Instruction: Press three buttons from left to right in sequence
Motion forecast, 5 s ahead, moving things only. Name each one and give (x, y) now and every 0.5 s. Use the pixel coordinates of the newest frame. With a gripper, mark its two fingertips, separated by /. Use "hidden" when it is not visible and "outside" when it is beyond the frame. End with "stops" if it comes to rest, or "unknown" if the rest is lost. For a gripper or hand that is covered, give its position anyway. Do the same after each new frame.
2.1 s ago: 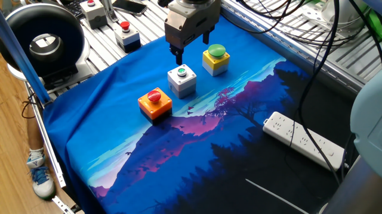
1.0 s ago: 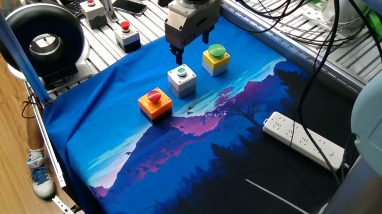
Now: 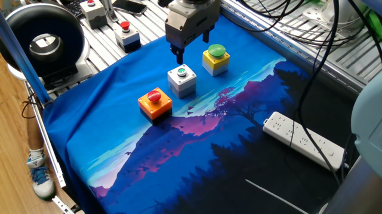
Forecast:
gripper: (194, 53)/(195, 51) (194, 53)/(196, 51) (194, 52)/(195, 51) (183, 53)/(185, 52) (161, 59)/(163, 58) (169, 49)/(171, 48) (165, 48)/(171, 43) (149, 58)/(174, 37) (158, 51)/(173, 38) (163, 50)/(178, 36) (164, 49)/(179, 35)

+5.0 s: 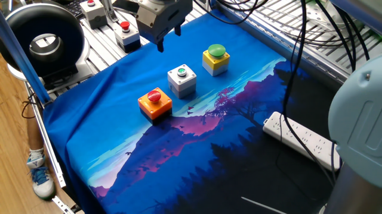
gripper: (164, 49)/(179, 35) (170, 42)/(171, 40) (171, 42)/(173, 40) (179, 43)/(180, 42) (189, 40)/(190, 39) (199, 44)/(200, 42) (203, 47)/(204, 46) (205, 47)/(206, 46) (204, 48)/(206, 46) (193, 52)/(195, 51) (195, 50)/(197, 49)

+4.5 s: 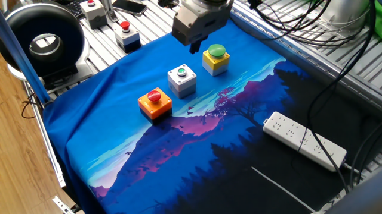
gripper: (193, 52)/(195, 51) (195, 50)/(197, 49) (204, 46)/(206, 45) (213, 36)/(214, 34) (214, 35)/(216, 33) (216, 37)/(217, 35) (217, 41)/(218, 40) (215, 45)/(216, 43) (215, 45)/(216, 44) (217, 48)/(218, 47) (224, 57)/(225, 56)

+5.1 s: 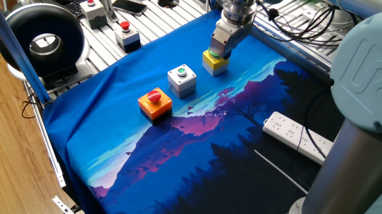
gripper: (224, 57)/(226, 56) (225, 57)/(227, 56) (220, 56)/(221, 55) (219, 56)/(220, 55) (222, 56)/(223, 55) (227, 57)/(228, 56) (229, 57)/(230, 56) (228, 58)/(229, 57) (221, 56)/(223, 56) (220, 51)/(221, 51) (217, 45)/(218, 44)

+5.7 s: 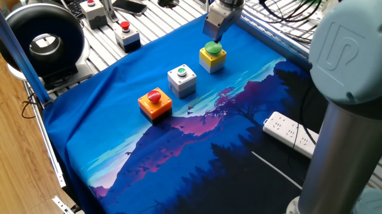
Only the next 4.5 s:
gripper: (215, 41)/(216, 40) (213, 43)/(214, 42) (212, 45)/(213, 44) (212, 45)/(213, 44) (212, 43)/(213, 42) (207, 48)/(209, 47) (198, 58)/(200, 57) (193, 66)/(194, 64) (190, 64)/(192, 63) (186, 64)/(188, 63)

